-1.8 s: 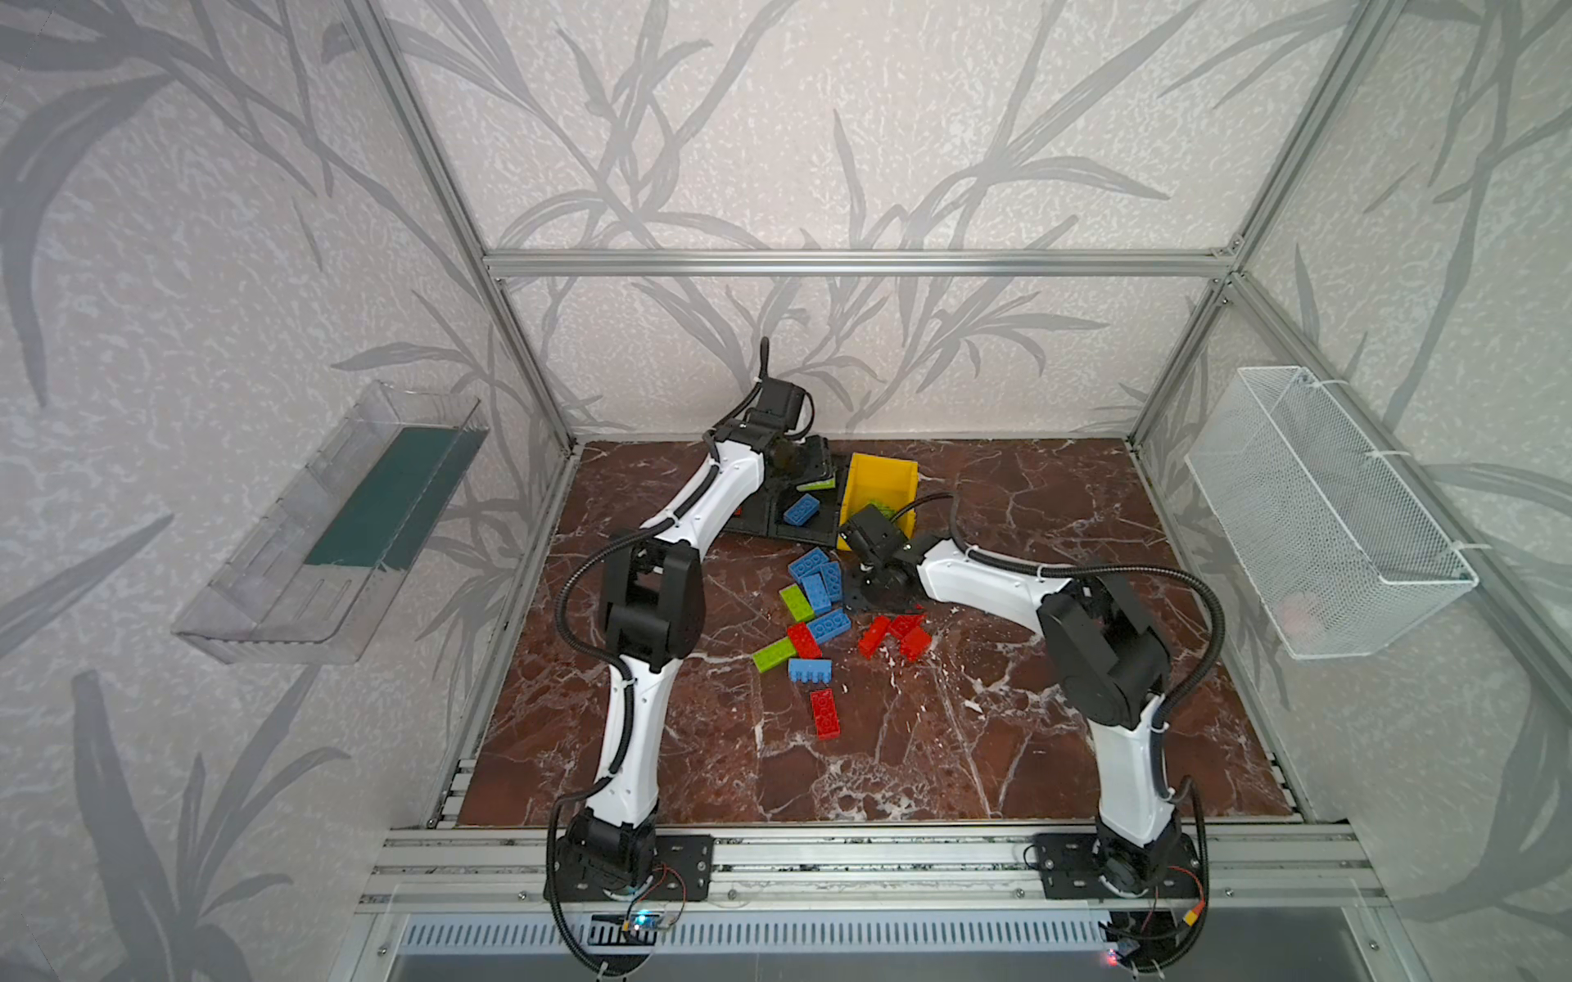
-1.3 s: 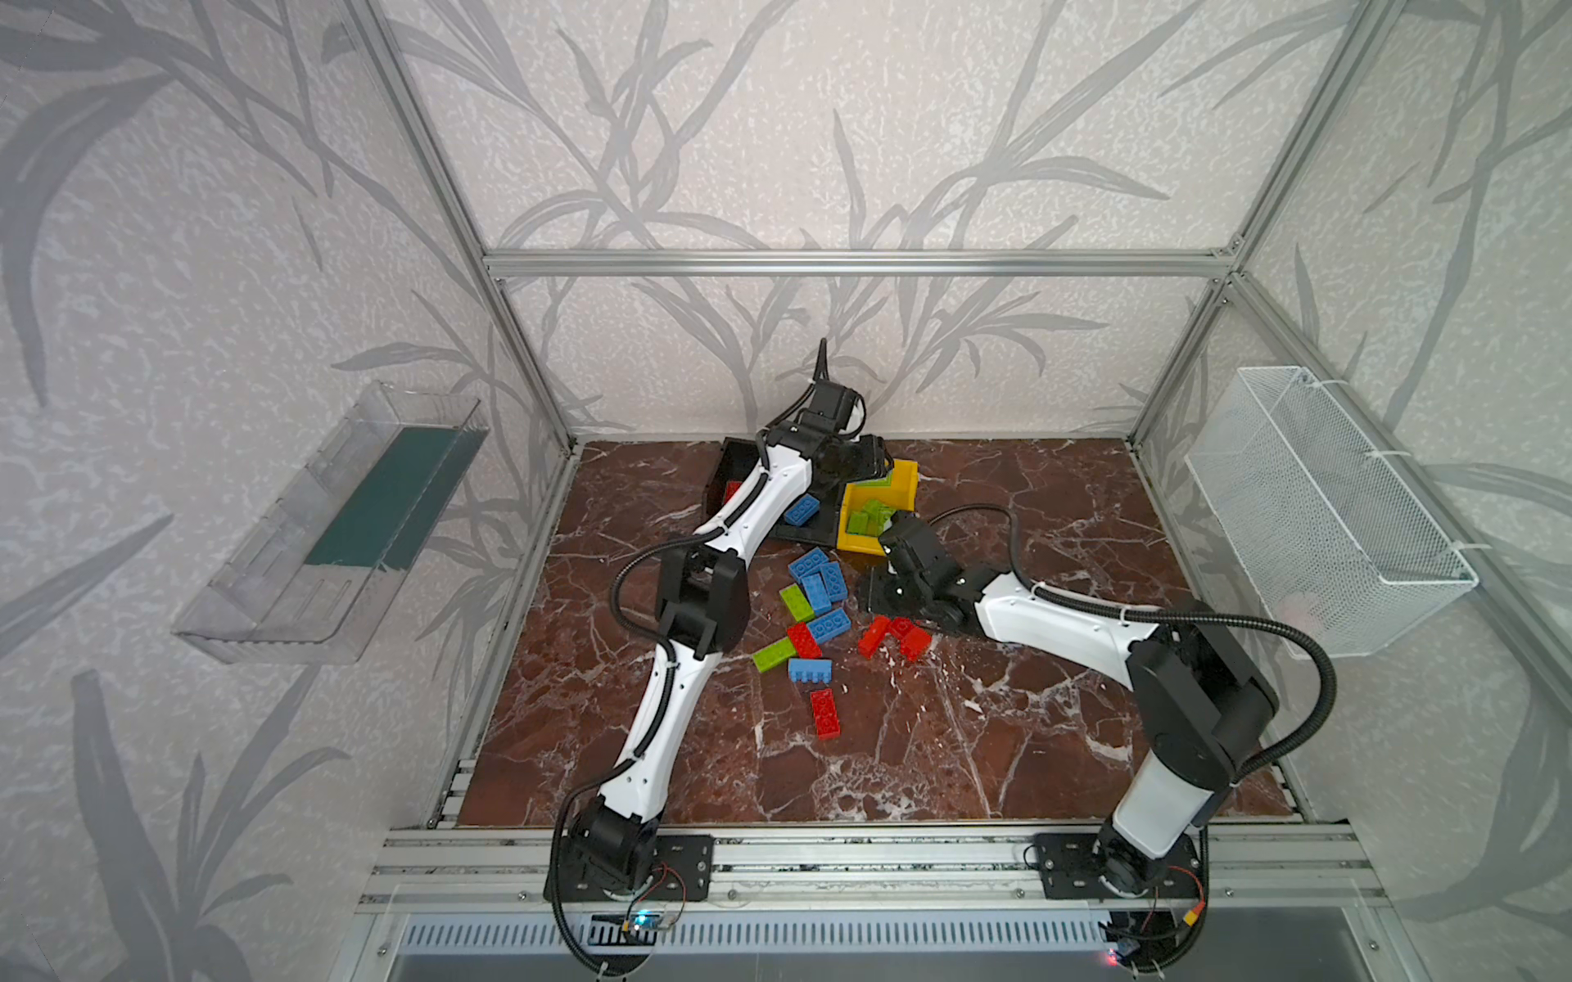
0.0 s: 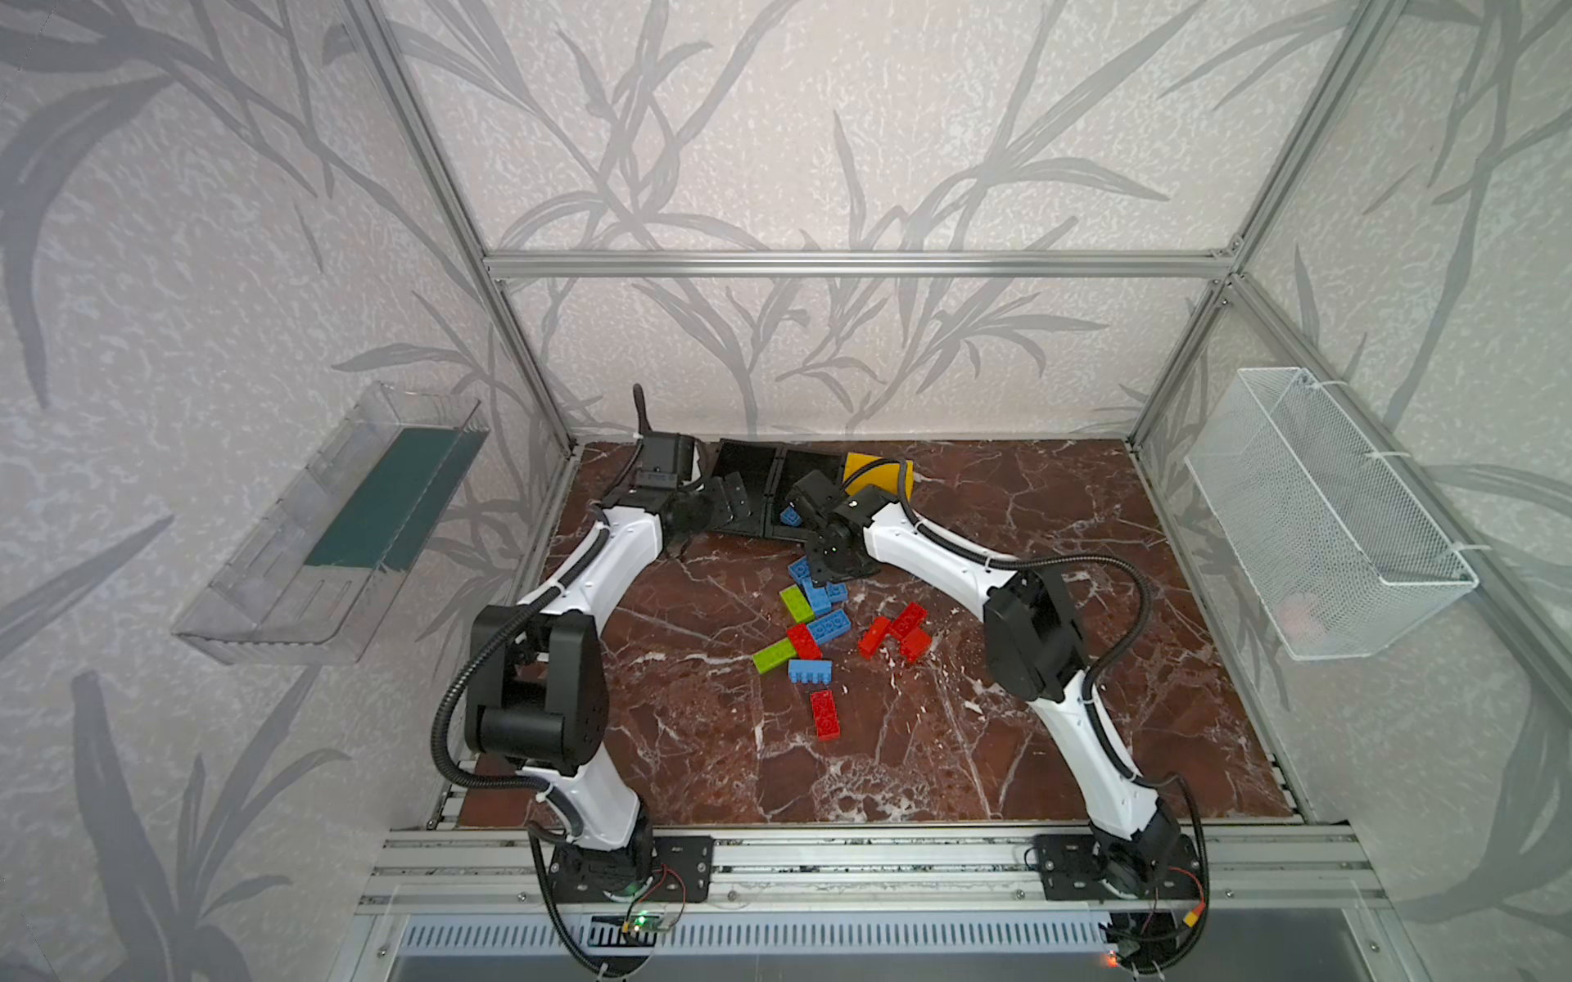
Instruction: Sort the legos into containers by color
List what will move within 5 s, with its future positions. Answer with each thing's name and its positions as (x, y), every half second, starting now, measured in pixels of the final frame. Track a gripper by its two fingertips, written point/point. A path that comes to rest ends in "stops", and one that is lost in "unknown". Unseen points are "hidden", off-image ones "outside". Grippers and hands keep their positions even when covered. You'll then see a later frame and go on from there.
blue lego brick: (830, 624) (830, 624) (832, 628) (833, 631) (833, 631) (835, 631) hidden (806, 508) stops
robot's left gripper: (698, 519)/(747, 498) (683, 541)/(727, 515) (687, 537)/(729, 510) (687, 542)/(729, 515) (686, 542)/(728, 515) (682, 551)/(725, 524) (672, 565)/(716, 539) (677, 609)/(724, 581) (681, 629)/(732, 601) (697, 628)/(751, 604) (772, 621)/(829, 621)
robot's right gripper: (820, 575)/(849, 570) (824, 587)/(848, 581) (848, 616)/(871, 609) (834, 613)/(862, 598) (837, 640)/(854, 614) (826, 645)/(836, 627) (817, 605)/(827, 592) (797, 509)/(812, 507) (778, 493)/(815, 498) (820, 468)/(860, 465) (970, 579)/(1011, 584)

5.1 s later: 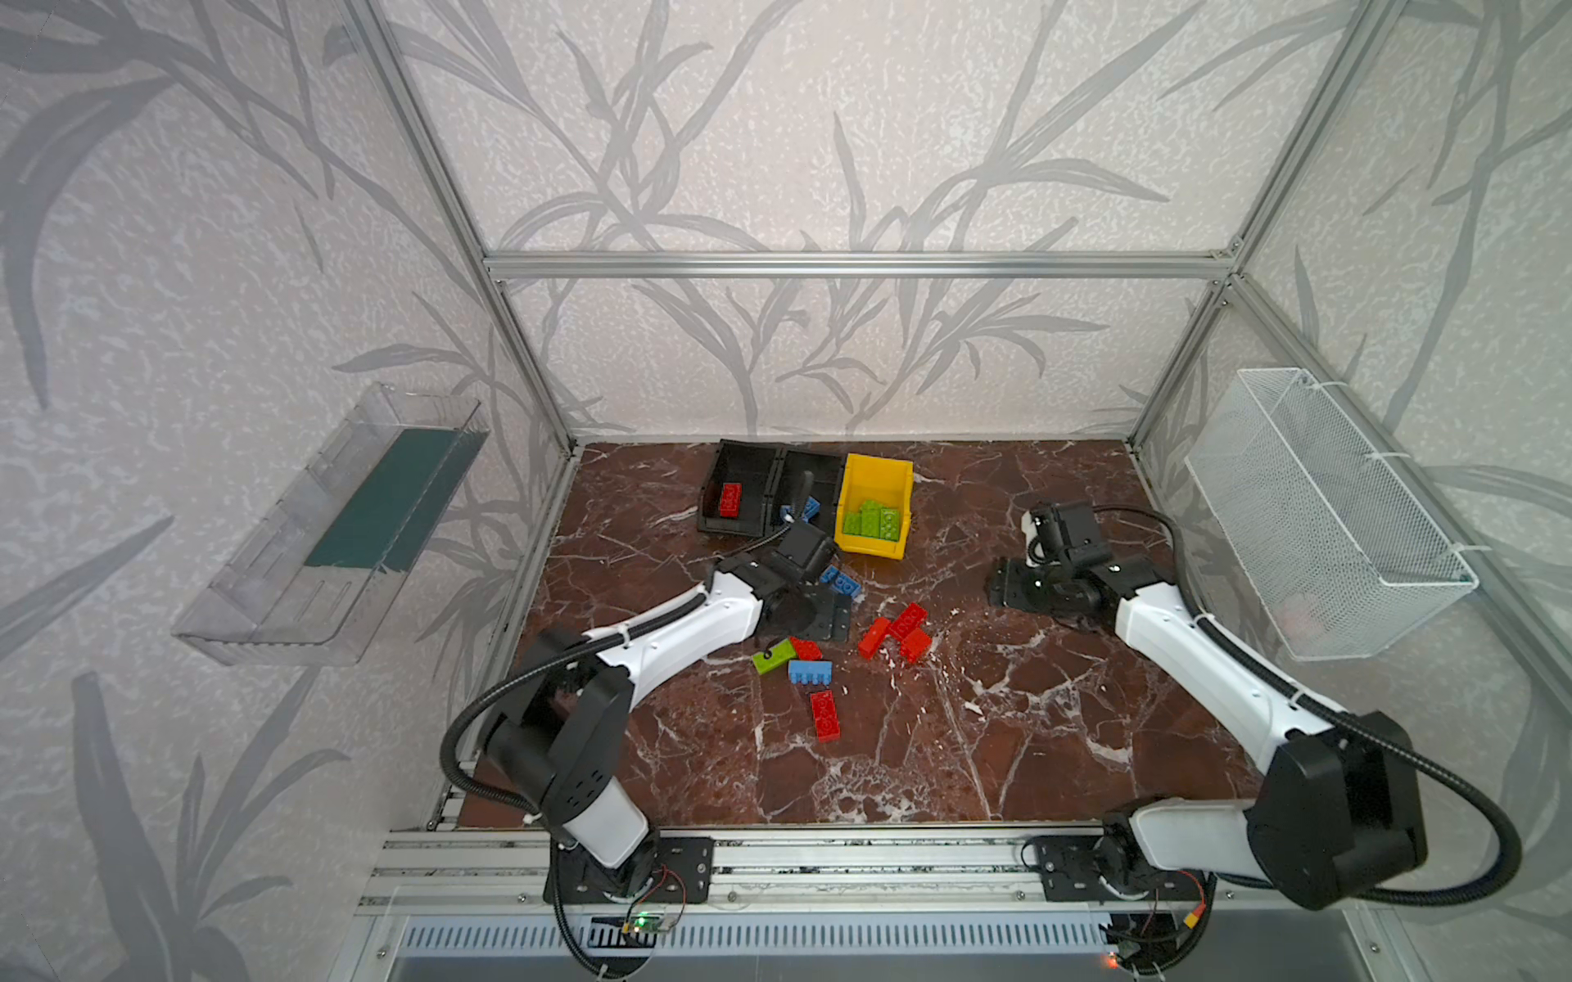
red lego brick: (875, 633) hidden hidden hidden hidden (742, 511) stops
red lego brick: (906, 621) (906, 621) (906, 621) (906, 621) (906, 621) (906, 621) (906, 621) (906, 621) (904, 628) (902, 628) (858, 579)
robot's left gripper: (789, 620)/(845, 624) (841, 630)/(882, 646) (852, 629)/(862, 634) (741, 514)/(753, 513) (723, 496)/(745, 493) (738, 509)/(783, 506) (846, 558)/(890, 572) (887, 595)/(927, 613) (891, 609)/(926, 629) (902, 622)/(917, 631) (851, 547)/(867, 552)
robot's right gripper: (983, 583)/(1023, 590) (1001, 587)/(1040, 597) (997, 593)/(1033, 601) (963, 613)/(999, 615) (913, 637)/(953, 633) (910, 627)/(949, 623) (996, 602)/(1033, 612) (1011, 605)/(1049, 617) (1013, 610)/(1050, 622) (1012, 612)/(1047, 624) (980, 619)/(1017, 622)

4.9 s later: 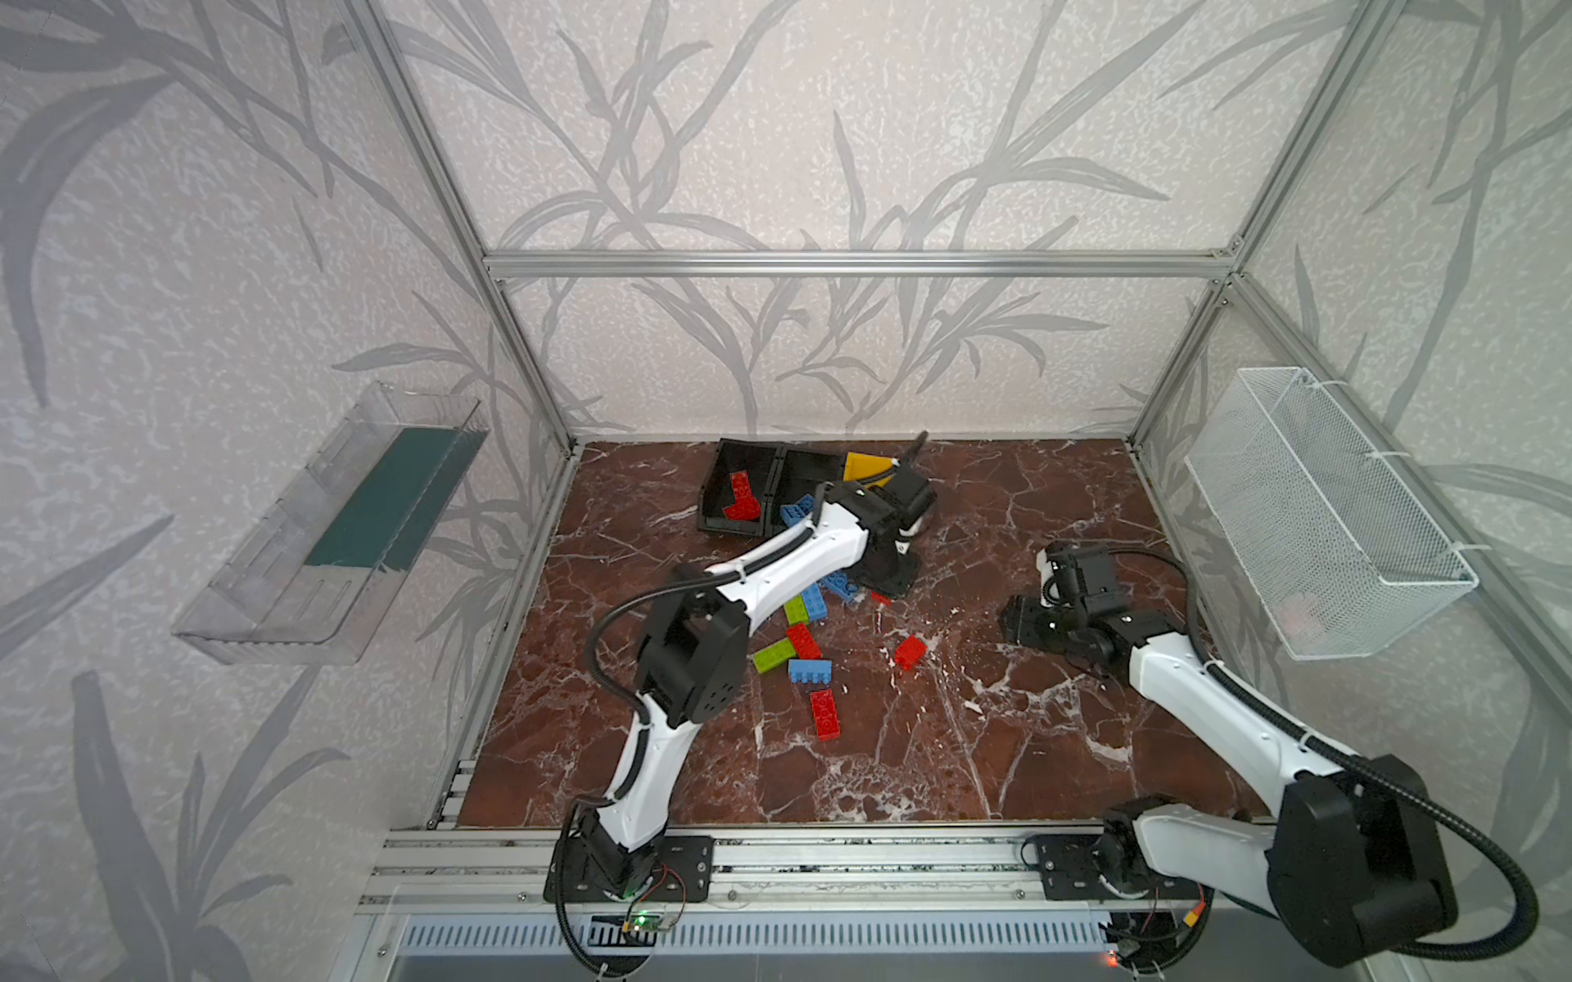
red lego brick: (879, 592) (774, 529) (725, 500) stops
red lego brick: (909, 651) (909, 651) hidden (909, 651) (909, 651) (901, 653) (881, 635) (793, 530) (745, 476) (750, 473) (759, 471)
robot's left gripper: (880, 582)/(896, 588) (744, 511)/(760, 510) (718, 484)/(754, 477) (757, 510)/(804, 510) (876, 600)/(920, 623) (890, 634)/(917, 653) (882, 629)/(896, 636) (764, 481)/(780, 481) (738, 461)/(754, 457) (716, 470)/(762, 453) (705, 496)/(753, 478)
robot's right gripper: (998, 619)/(1034, 626) (917, 635)/(951, 618) (901, 661)/(936, 636) (916, 636)/(955, 623) (986, 618)/(1025, 626) (992, 617)/(1029, 627) (992, 618)/(1029, 627) (937, 586)/(970, 575) (889, 596)/(914, 577) (859, 604)/(880, 581) (844, 604)/(860, 578)

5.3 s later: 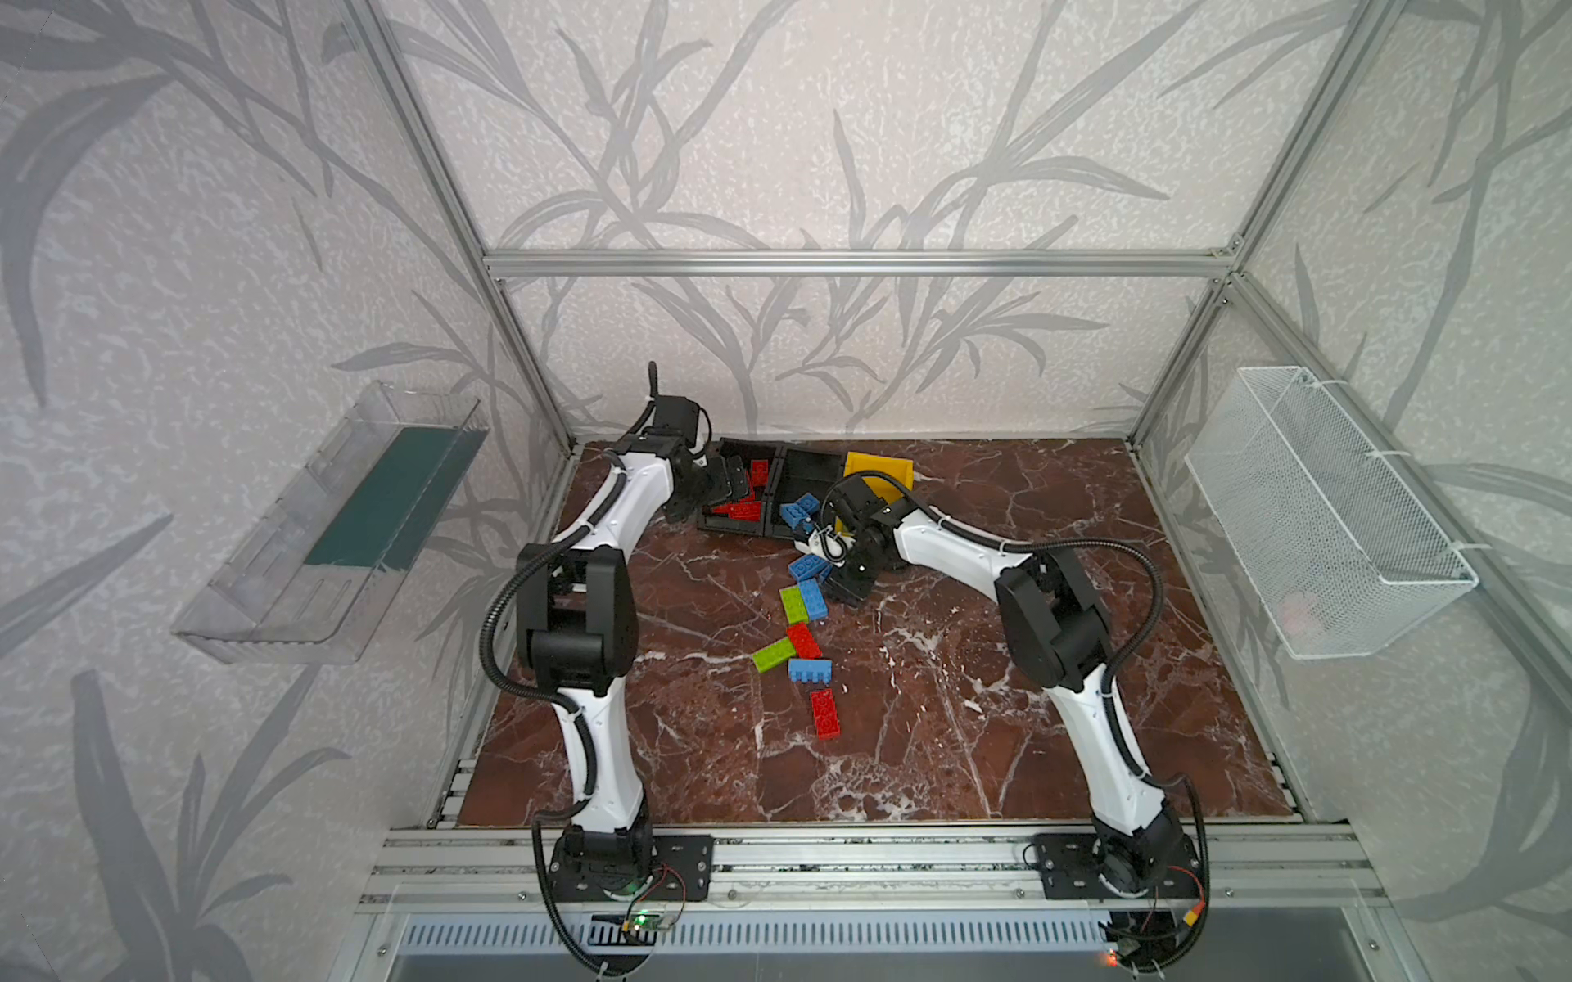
blue lego brick: (811, 670) (811, 670) (811, 670) (811, 670) (811, 670) (811, 670) hidden hidden hidden hidden (798, 501)
robot's left gripper: (697, 507)/(745, 489) (685, 518)/(734, 500) (699, 553)/(749, 536) (712, 593)/(764, 578) (735, 614)/(790, 606) (784, 644)/(830, 657) (796, 667)/(837, 688) (803, 668)/(834, 684) (807, 660)/(838, 676) (806, 526)/(839, 536) (792, 474)/(822, 475)
robot's right gripper: (832, 599)/(846, 574) (851, 604)/(859, 592) (836, 532)/(848, 523) (790, 484)/(804, 483) (788, 486)/(821, 488) (855, 453)/(889, 448) (929, 533)/(964, 528) (947, 534)/(983, 531) (962, 536)/(999, 533) (965, 552)/(1002, 549) (933, 594)/(967, 588)

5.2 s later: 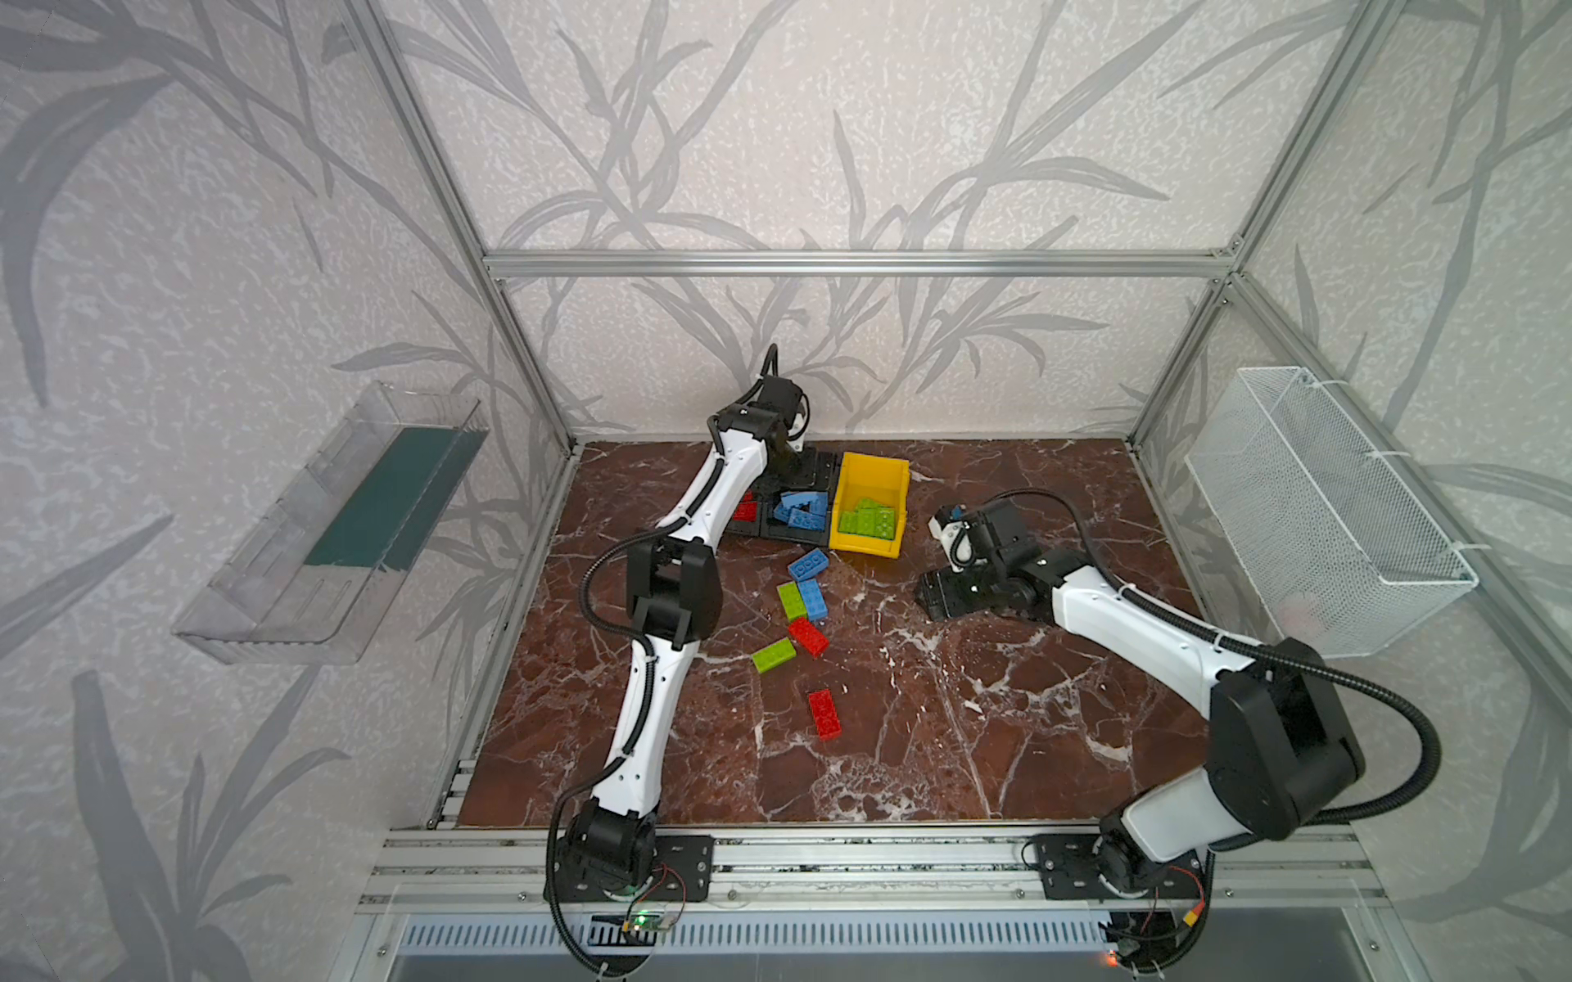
red lego brick: (806, 636) (806, 636) hidden hidden hidden hidden (734, 498) (737, 498) (737, 496) hidden hidden
robot's left gripper: (784, 486)/(831, 485) (749, 468)/(804, 465) (671, 524)/(730, 512) (653, 536)/(710, 518) (654, 563)/(709, 545) (652, 580)/(707, 560) (650, 587)/(706, 567) (649, 592)/(706, 571) (697, 597)/(755, 588) (748, 587)/(794, 573) (757, 605)/(798, 592)
robot's right gripper: (914, 597)/(950, 587) (837, 627)/(869, 603) (799, 639)/(824, 618) (804, 644)/(817, 633) (763, 564)/(777, 557) (737, 517)/(752, 513) (728, 494)/(743, 497) (730, 463)/(764, 479) (784, 432)/(825, 431) (949, 553)/(993, 553) (992, 572)/(1036, 578)

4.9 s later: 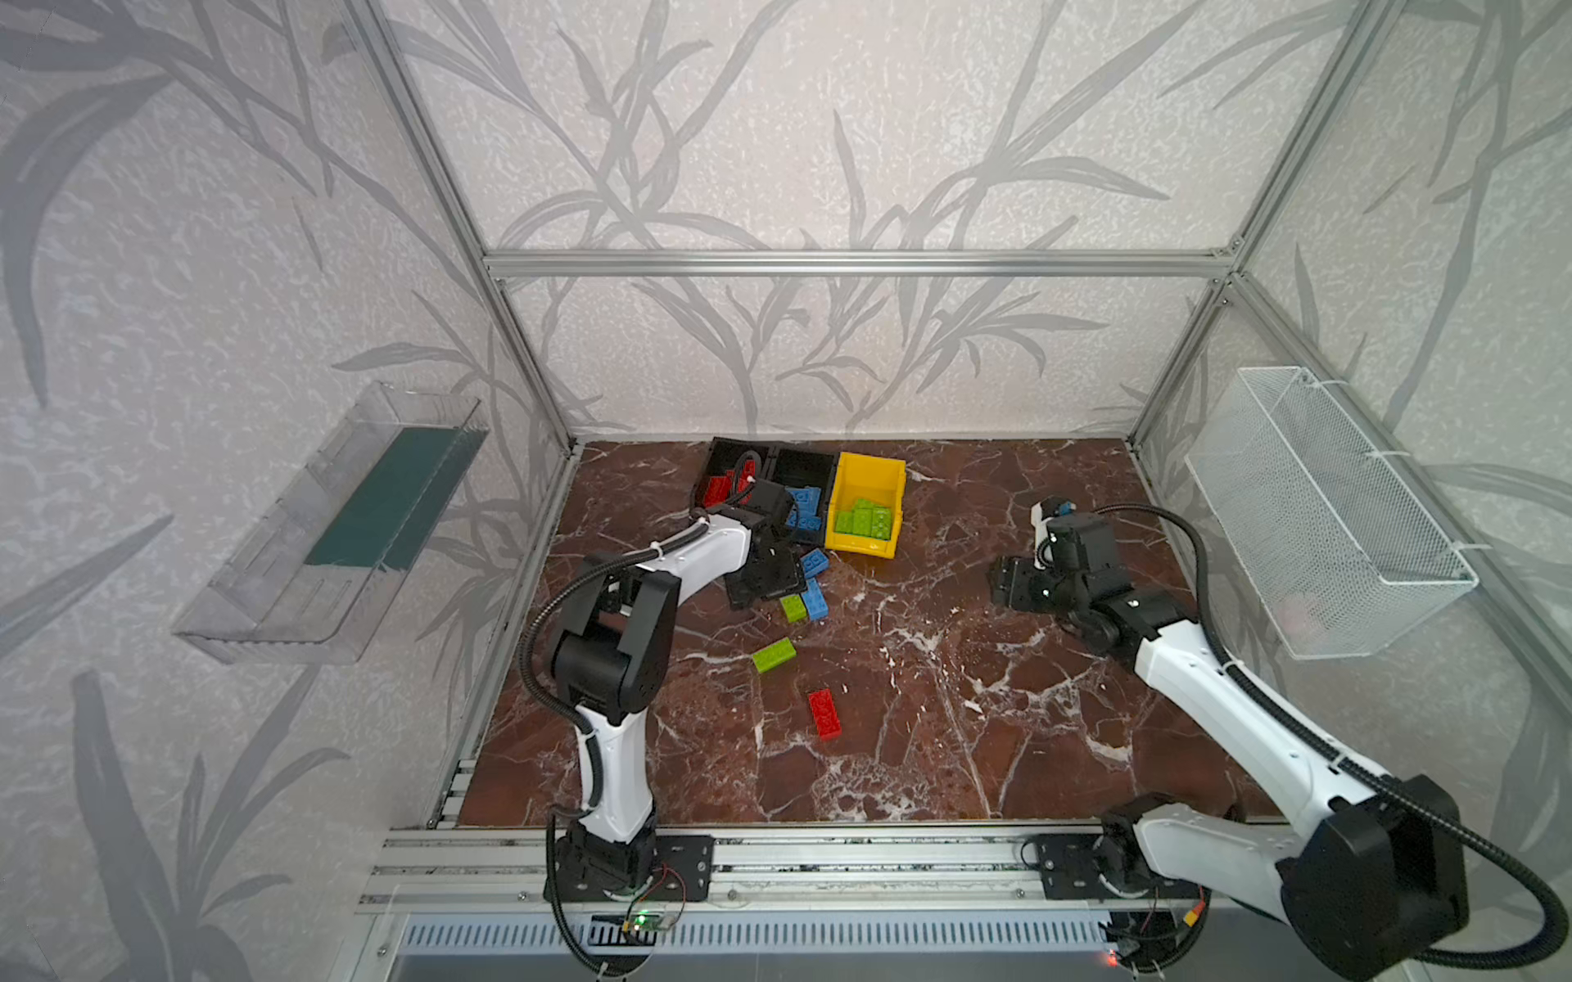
green lego brick: (791, 604) (783, 606) (793, 582) (827, 543) (865, 509) (865, 511) (865, 511) (865, 511) (865, 511) hidden hidden
blue lego brick: (813, 599) (813, 599) (813, 599) (813, 599) (813, 599) (813, 599) (813, 599) hidden (806, 604) (789, 564) (761, 498)
robot's left gripper: (756, 604)/(797, 591) (764, 603)/(795, 594) (774, 593)/(789, 590) (831, 490)/(847, 489) (849, 500)/(893, 496) (794, 477)/(846, 471) (681, 539)/(735, 522) (661, 569)/(714, 548) (663, 573)/(715, 553) (663, 586)/(715, 566) (663, 597)/(715, 576)
robot's right gripper: (990, 571)/(1034, 576) (992, 578)/(1036, 584) (996, 587)/(1038, 592) (995, 598)/(1036, 604) (983, 601)/(1027, 607) (885, 592)/(930, 583) (805, 598)/(841, 586) (795, 608)/(827, 598) (802, 608)/(824, 602) (802, 610)/(818, 605) (757, 509)/(774, 508)

